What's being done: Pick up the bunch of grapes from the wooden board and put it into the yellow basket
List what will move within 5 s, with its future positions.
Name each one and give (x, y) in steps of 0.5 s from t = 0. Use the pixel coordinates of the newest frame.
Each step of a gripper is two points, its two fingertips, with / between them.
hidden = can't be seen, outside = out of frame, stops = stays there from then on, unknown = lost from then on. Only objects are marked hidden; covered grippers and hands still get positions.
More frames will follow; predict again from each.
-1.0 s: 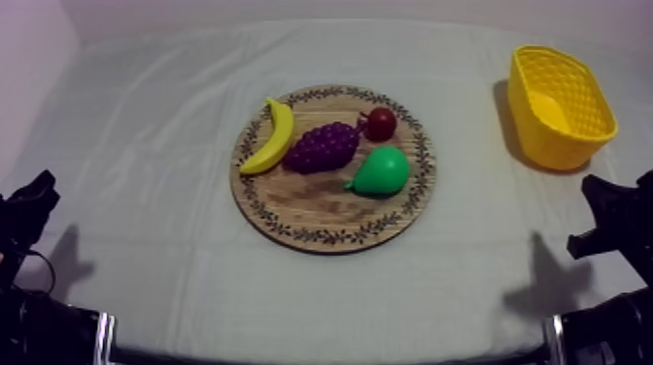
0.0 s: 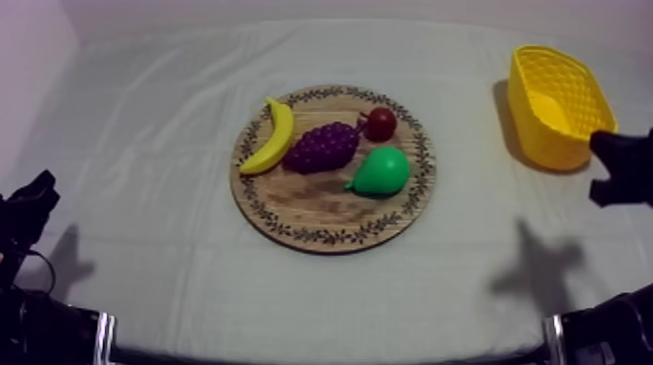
purple grape bunch: (322, 148) (322, 148) (322, 148) (322, 148) (322, 148) (322, 148) (322, 148) (322, 148) (325, 141) (346, 103) (432, 21)
robot's right gripper: (606, 151)/(606, 150) (582, 30)/(582, 30) outside (424, 5)/(424, 4) (400, 36)/(407, 2) (378, 64)/(389, 7) (349, 113)/(358, 60) (339, 156)/(346, 108) (341, 159)/(346, 121) (365, 130)/(371, 96) (434, 32)/(454, 3)

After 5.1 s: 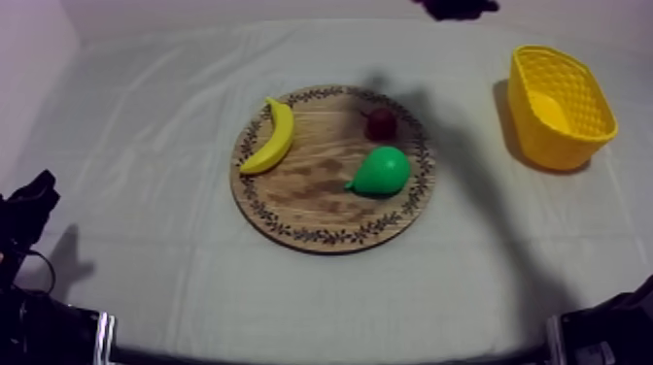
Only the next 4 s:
purple grape bunch: (453, 2) (549, 8) (557, 67) (544, 101) (540, 99) (535, 96) stops
robot's right gripper: (455, 17)/outside outside (562, 55)/(598, 50) (572, 41)/(618, 41) (618, 17)/outside (633, 55)/(649, 53) (625, 129)/(626, 129) (595, 190)/(596, 190) (597, 190)/(597, 190)

